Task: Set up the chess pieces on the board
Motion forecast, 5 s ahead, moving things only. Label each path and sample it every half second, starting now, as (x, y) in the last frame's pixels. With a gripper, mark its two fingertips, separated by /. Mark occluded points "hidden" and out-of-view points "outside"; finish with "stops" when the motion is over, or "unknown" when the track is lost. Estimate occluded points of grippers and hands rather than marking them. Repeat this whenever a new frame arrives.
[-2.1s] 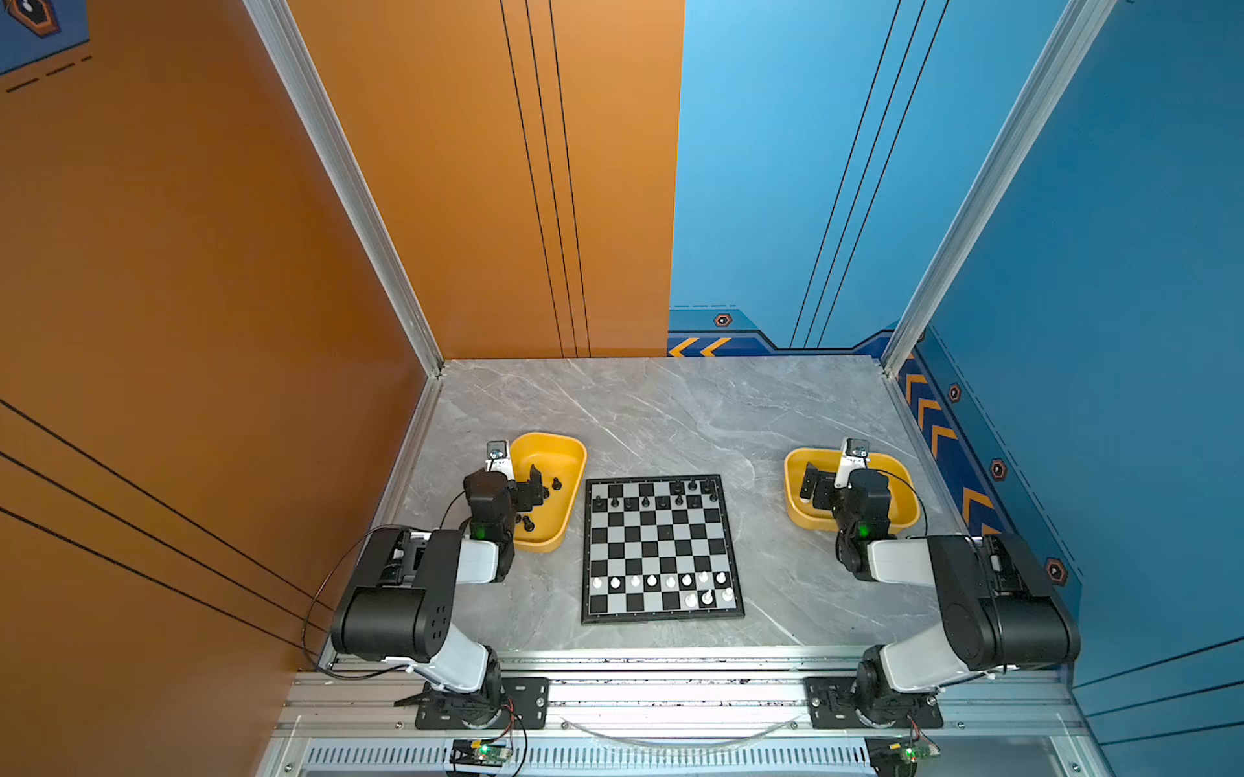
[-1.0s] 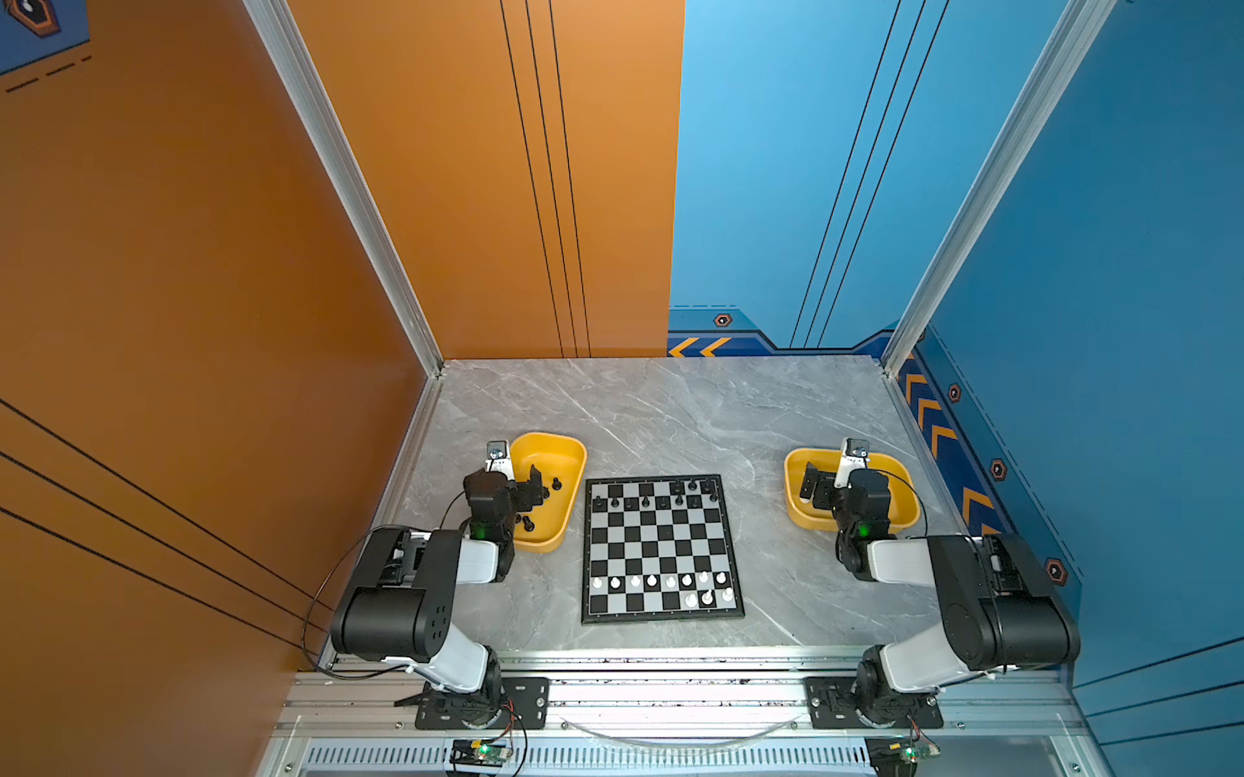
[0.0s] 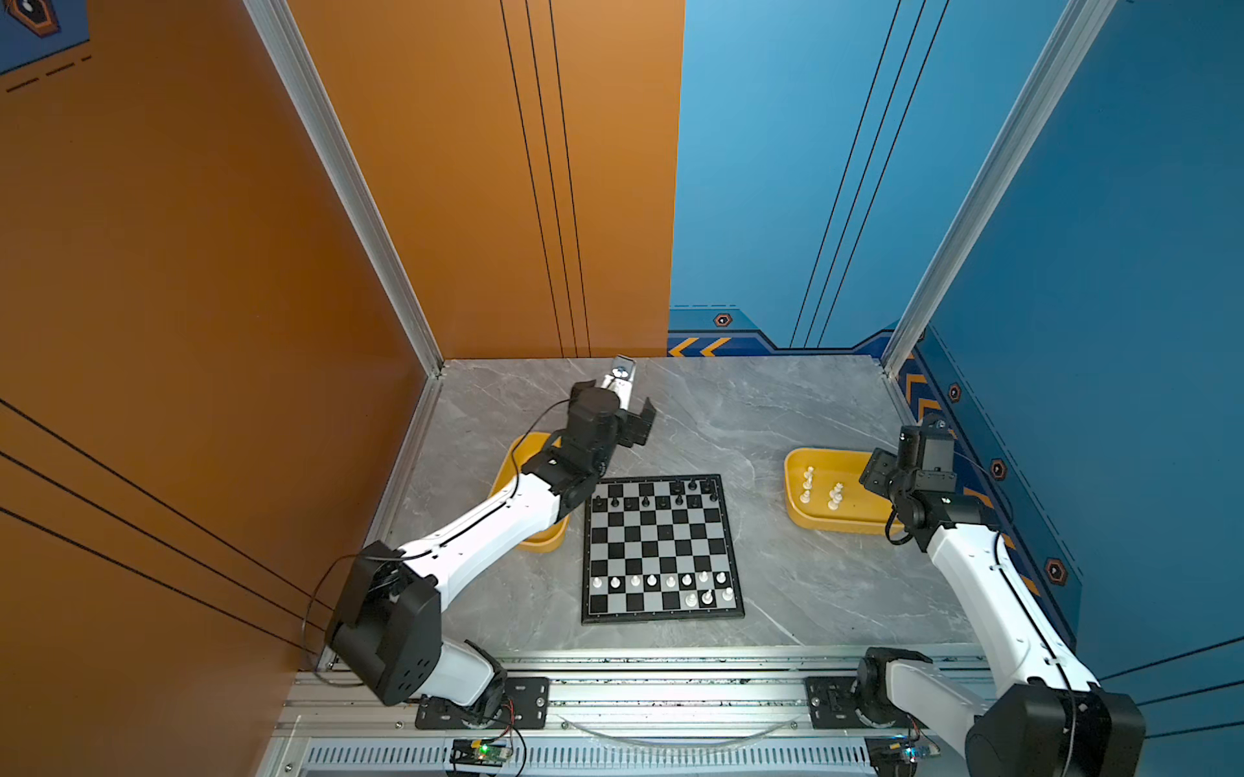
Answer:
white chess piece: (834, 503) (834, 503) (834, 503) (834, 503) (834, 503) (834, 503) (834, 503) (833, 499) (827, 489) (819, 481) (777, 494)
robot's left gripper: (598, 384)/(647, 401) (643, 390)/(689, 414) (644, 362)/(691, 386) (655, 363)/(700, 387) (654, 363)/(699, 388) (652, 352)/(697, 377) (653, 349)/(698, 374) (651, 350)/(696, 375) (638, 362)/(684, 387) (600, 388)/(649, 410) (548, 446)/(602, 460)
robot's right gripper: (875, 463)/(912, 480) (855, 480)/(883, 493) (838, 466)/(868, 476) (843, 505)/(863, 516) (837, 495)/(852, 503) (835, 493)/(848, 499) (833, 493)/(845, 499) (832, 496)/(839, 499) (828, 496)/(833, 498) (821, 474)/(827, 476) (775, 487)/(781, 488)

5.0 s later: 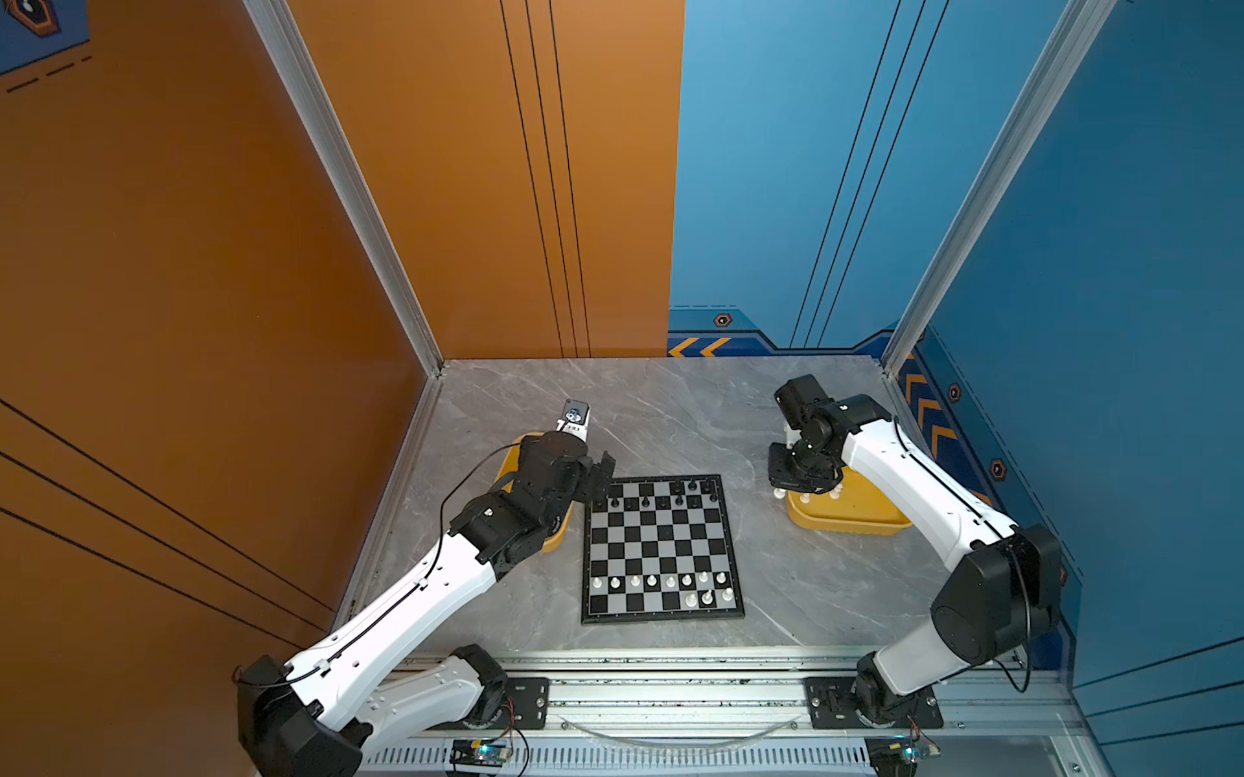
white chess piece: (779, 491) (737, 526) hidden hidden hidden hidden hidden hidden hidden (671, 600) (671, 600)
robot's left gripper: (551, 441)/(604, 456) (529, 489)/(583, 498) (523, 507)/(577, 516) (520, 509)/(574, 517) (517, 511)/(571, 517) (516, 511)/(571, 517) (516, 511)/(570, 517) (516, 511)/(570, 517) (516, 511)/(570, 517) (562, 466)/(614, 477) (656, 414)/(703, 435)
robot's right gripper: (779, 485)/(785, 486) (736, 520)/(742, 520) (698, 552)/(704, 551) (678, 574)/(684, 572) (669, 589)/(675, 587) (666, 597)/(672, 595) (665, 598)/(672, 595) (666, 595)/(673, 592) (664, 592)/(681, 587) (733, 488)/(755, 490) (824, 475)/(841, 481)

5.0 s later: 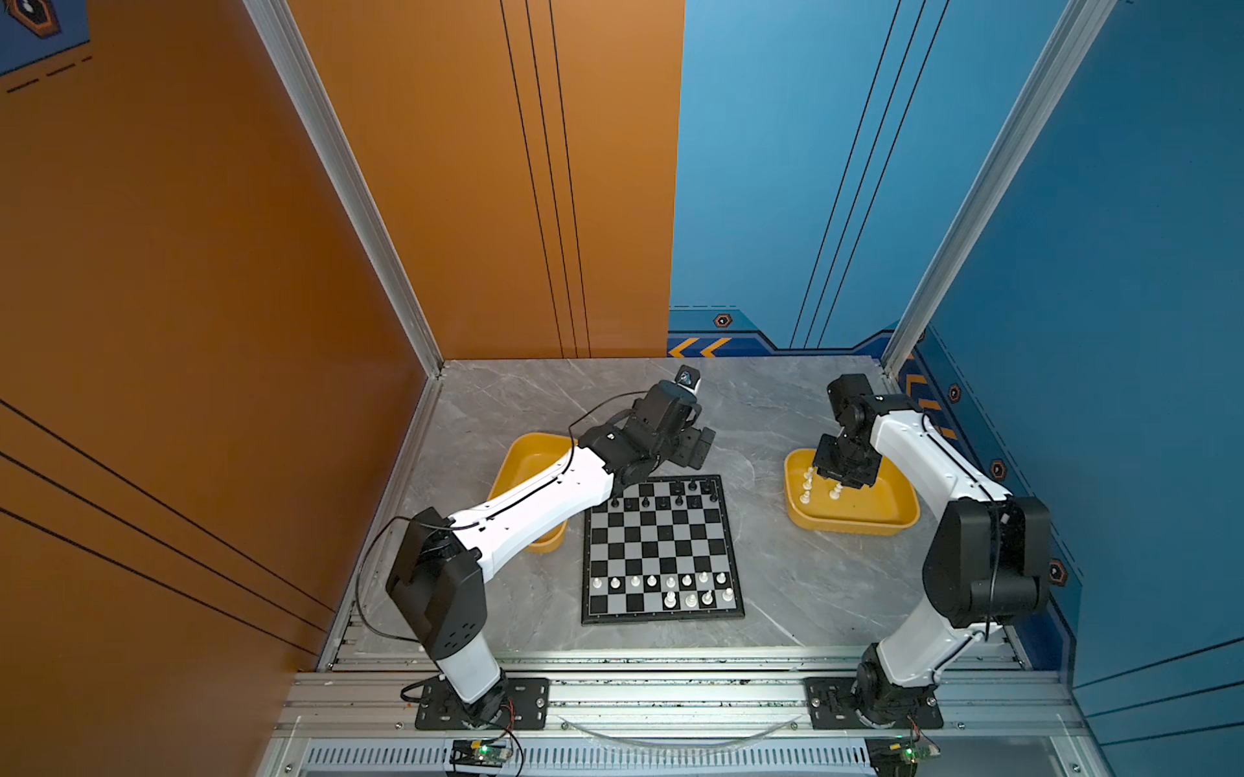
white chess piece: (836, 491) (836, 491) (836, 491) (834, 491) (830, 482) (762, 482) hidden hidden hidden hidden hidden
robot's left gripper: (659, 413)/(706, 434) (674, 401)/(719, 421) (661, 399)/(706, 417) (661, 399)/(705, 418) (627, 408)/(675, 425) (559, 462)/(610, 476) (524, 497)/(577, 510) (516, 504)/(569, 516) (511, 511)/(565, 521) stops
robot's right gripper: (826, 476)/(842, 482) (833, 482)/(849, 488) (834, 482)/(845, 487) (834, 484)/(839, 486) (829, 474)/(834, 476) (763, 472)/(768, 473) (684, 544)/(689, 544) (656, 561)/(662, 560) (643, 589)/(648, 588) stops

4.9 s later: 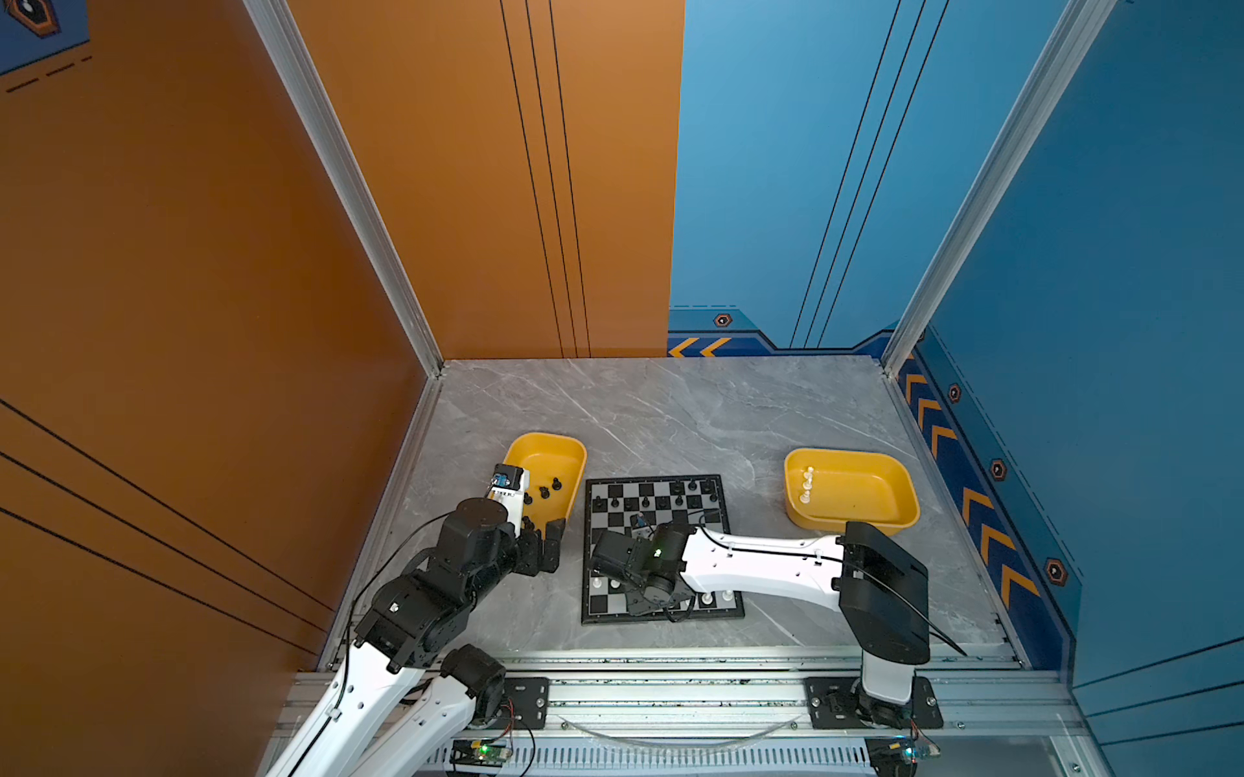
robot's left gripper: (511, 513)/(564, 523) (511, 513)/(564, 523) (510, 513)/(564, 523) (518, 502)/(571, 511) (553, 454)/(603, 463) (625, 400)/(672, 410) (675, 388)/(720, 403) (650, 386)/(694, 399) (637, 381)/(681, 392) stops
robot's right gripper: (650, 593)/(655, 592) (648, 591)/(654, 590) (645, 593)/(660, 589) (640, 561)/(659, 557) (707, 482)/(727, 484) (776, 453)/(795, 459) (805, 469)/(822, 476) (807, 468)/(821, 473) (804, 463)/(814, 467) stops

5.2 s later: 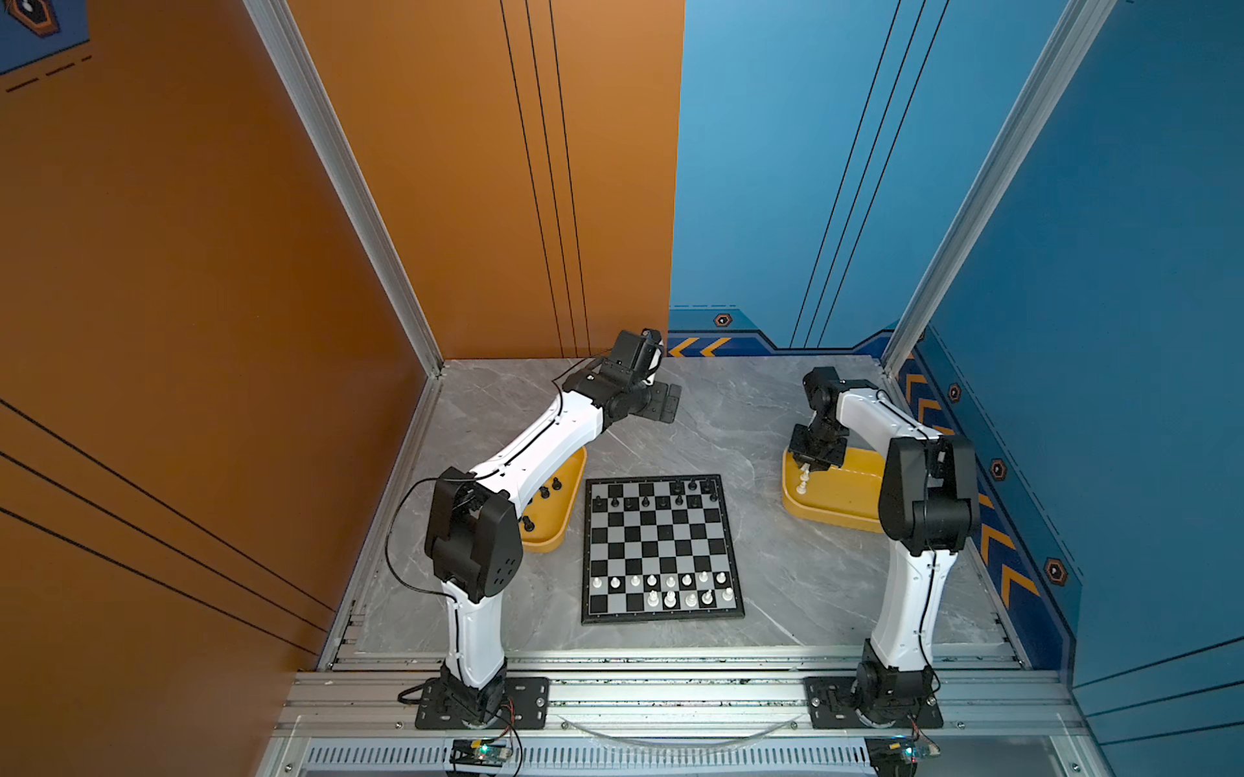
white chess piece: (805, 476) (805, 476) (805, 476) (805, 476) (805, 476) (805, 476) (805, 475) (805, 474) (805, 474) (801, 467) (769, 447)
robot's left gripper: (631, 390)/(676, 401) (622, 400)/(668, 411) (616, 405)/(662, 416) (608, 414)/(655, 424) (600, 415)/(649, 426) (600, 415)/(648, 425) (598, 418)/(647, 428) (600, 415)/(648, 425) (600, 413)/(649, 423) (594, 416)/(643, 426) (543, 418)/(598, 425)
robot's right gripper: (800, 466)/(810, 469) (805, 469)/(812, 471) (807, 469)/(813, 470) (805, 468)/(814, 471) (801, 476)/(808, 477) (798, 476)/(808, 478) (799, 475)/(810, 478) (799, 469)/(812, 472) (804, 472)/(809, 473) (806, 468)/(809, 469) (768, 440)/(771, 441)

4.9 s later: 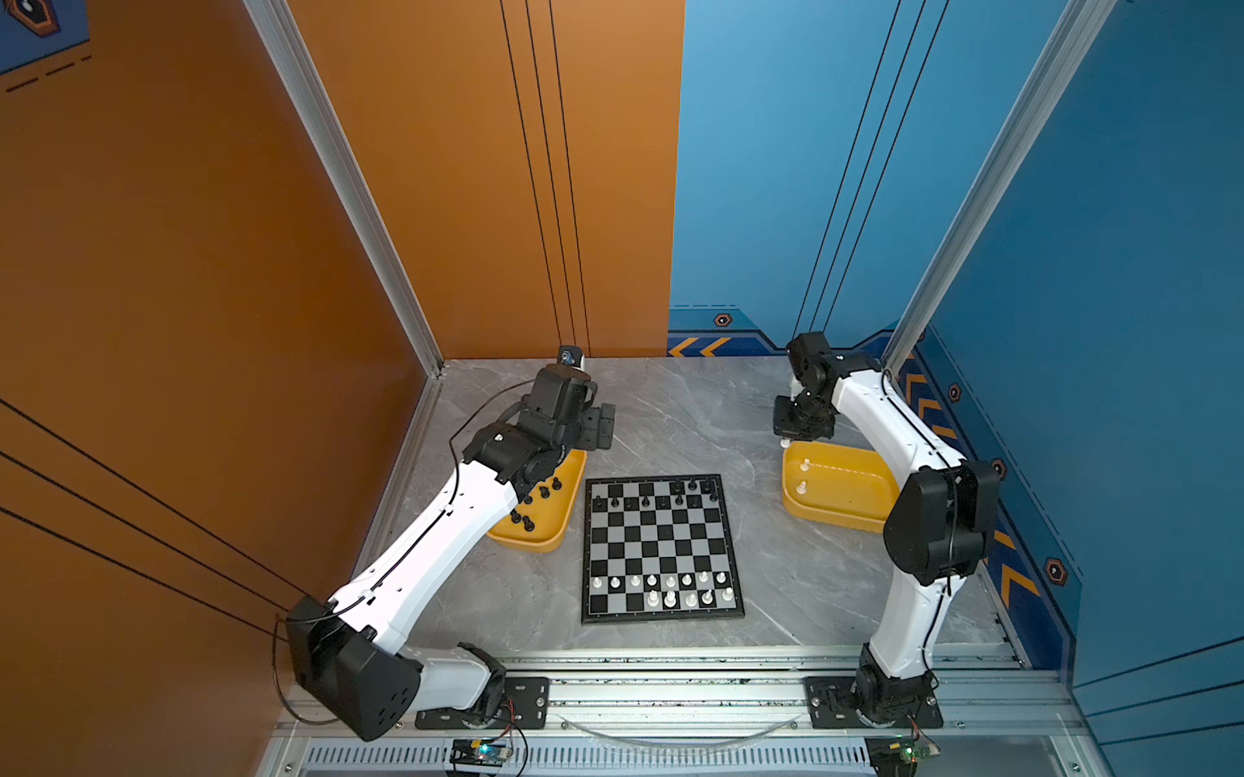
white chess piece: (785, 441) hidden hidden hidden hidden hidden hidden hidden (636, 600) stops
robot's left gripper: (552, 408)/(606, 415) (511, 467)/(567, 472) (494, 503)/(550, 507) (491, 517)/(547, 522) (489, 519)/(545, 524) (489, 519)/(545, 524) (489, 520)/(545, 525) (490, 519)/(545, 524) (526, 478)/(578, 484) (580, 406)/(627, 412) (645, 392)/(690, 403)
robot's right gripper: (785, 437)/(788, 437) (713, 489)/(716, 488) (657, 555)/(661, 554) (631, 578)/(634, 577) (626, 589)/(630, 587) (634, 596)/(637, 595) (630, 596)/(638, 594) (630, 578)/(644, 575) (675, 501)/(689, 501) (745, 465)/(758, 468) (801, 456)/(813, 462)

